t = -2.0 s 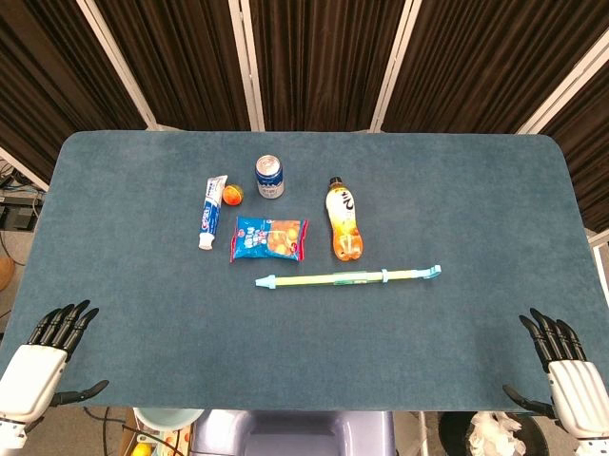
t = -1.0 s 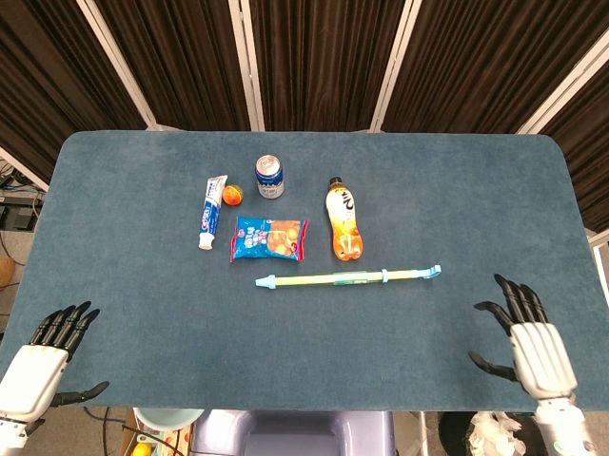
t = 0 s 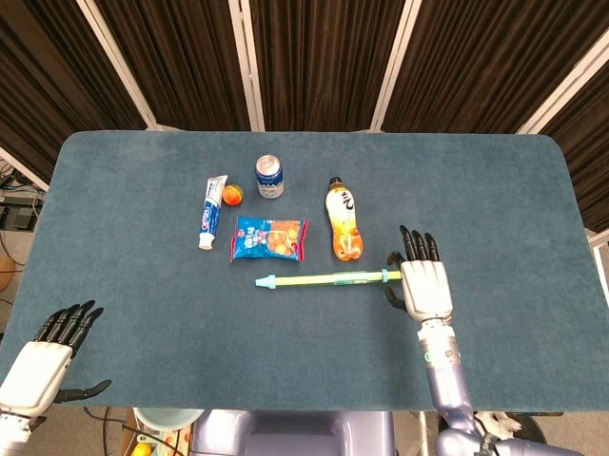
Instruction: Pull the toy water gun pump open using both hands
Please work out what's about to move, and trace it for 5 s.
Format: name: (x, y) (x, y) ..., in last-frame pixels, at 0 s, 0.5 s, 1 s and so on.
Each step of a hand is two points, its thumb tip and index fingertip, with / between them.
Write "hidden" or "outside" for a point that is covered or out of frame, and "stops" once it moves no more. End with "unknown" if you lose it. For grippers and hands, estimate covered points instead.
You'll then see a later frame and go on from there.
yellow and blue toy water gun pump: (348, 277) (348, 277) (348, 277) (348, 278) (348, 281) (348, 273) (357, 272) (366, 276) (364, 287) (357, 298) (355, 304)
left robot hand: (111, 381)/(103, 308) (115, 379)/(106, 307) (116, 379)/(107, 307) (116, 379)/(109, 307) (118, 380)/(110, 308) (120, 381)/(113, 309) (127, 384)/(120, 309) (140, 375)/(136, 303) (157, 365)/(155, 295) (166, 357)/(164, 293) (190, 337)/(189, 284)
right robot hand: (385, 288)/(388, 263) (396, 283)/(398, 262) (401, 282)/(404, 266) (407, 283)/(410, 268) (413, 286)/(415, 271) (409, 287)/(411, 273) (417, 285)/(421, 273) (425, 290)/(432, 278) (426, 300)/(433, 289) (423, 310)/(429, 298) (423, 315)/(428, 303)

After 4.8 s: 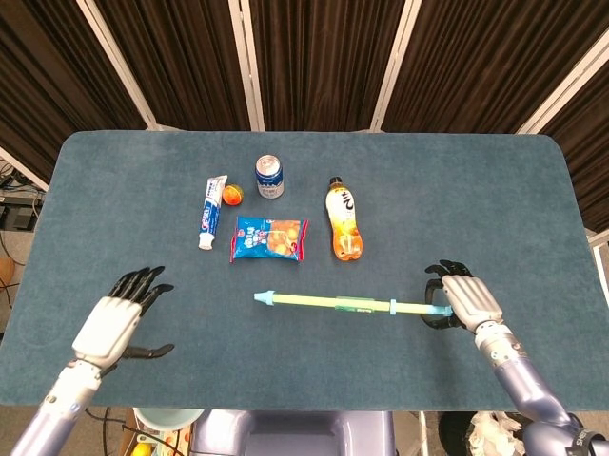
yellow and blue toy water gun pump: (355, 305) (356, 303) (357, 302) (354, 305) (356, 303) (358, 302) (359, 303) (358, 305) (349, 306) (337, 309) (324, 311)
left robot hand: (174, 345)/(173, 287) (215, 325)/(214, 280) (252, 311)/(251, 277) (273, 310)/(272, 279) (278, 310)/(277, 283) (282, 311)/(280, 286) (283, 308)/(280, 288) (281, 309)/(276, 294) (265, 314)/(260, 298) (240, 318)/(235, 302) (212, 321)/(207, 305)
right robot hand: (422, 315)/(428, 303) (423, 315)/(429, 303) (422, 315)/(429, 303) (421, 316)/(427, 305) (423, 315)/(430, 304) (424, 315)/(431, 303) (425, 315)/(432, 304) (426, 314)/(433, 303) (429, 312)/(434, 300) (432, 314)/(437, 301) (437, 317)/(441, 304)

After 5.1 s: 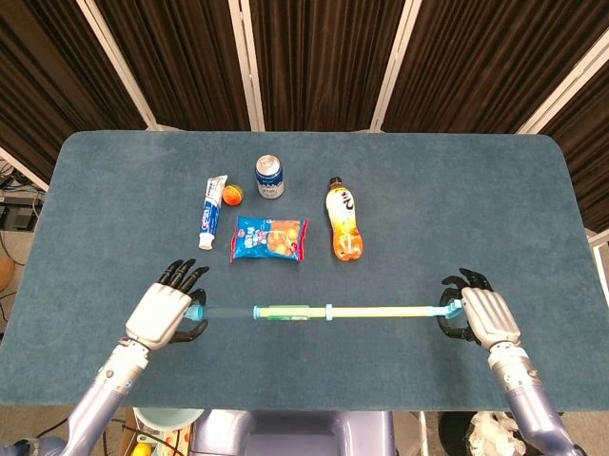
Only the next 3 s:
yellow and blue toy water gun pump: (321, 312) (311, 312) (311, 308) (317, 305) (321, 316) (321, 335) (321, 339)
left robot hand: (207, 321)/(202, 305) (180, 324)/(174, 308) (170, 321)/(165, 305) (171, 319)/(165, 304) (177, 334)/(181, 279) (171, 348)/(172, 279) (129, 369)/(120, 296)
right robot hand: (439, 317)/(442, 305) (446, 314)/(450, 302) (455, 309)/(460, 297) (465, 306)/(470, 294) (466, 318)/(483, 278) (468, 326)/(487, 265) (509, 351)/(539, 283)

